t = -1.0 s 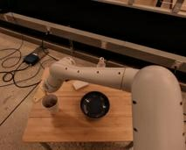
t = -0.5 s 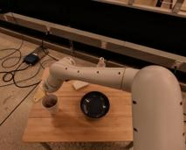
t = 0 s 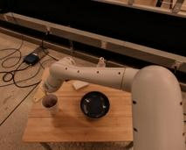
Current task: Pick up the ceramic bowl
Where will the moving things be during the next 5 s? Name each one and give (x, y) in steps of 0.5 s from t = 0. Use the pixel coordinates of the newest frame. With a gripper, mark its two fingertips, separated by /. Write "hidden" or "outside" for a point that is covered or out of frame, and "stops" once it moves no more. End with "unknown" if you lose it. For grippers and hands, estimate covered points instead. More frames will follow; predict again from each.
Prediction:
black ceramic bowl: (95, 105) (95, 105) (95, 105) (95, 105) (95, 105) (95, 105) (95, 105) (95, 105) (95, 105) (94, 106) (92, 108)
robot's right gripper: (53, 94)/(35, 105) (53, 94)/(35, 105) (53, 94)/(35, 105) (60, 92)/(44, 102) (77, 90)/(62, 99) (90, 94)/(74, 100) (101, 98)/(84, 104) (108, 104)/(91, 108) (111, 109)/(94, 112) (108, 111)/(99, 112) (105, 111)/(103, 111)

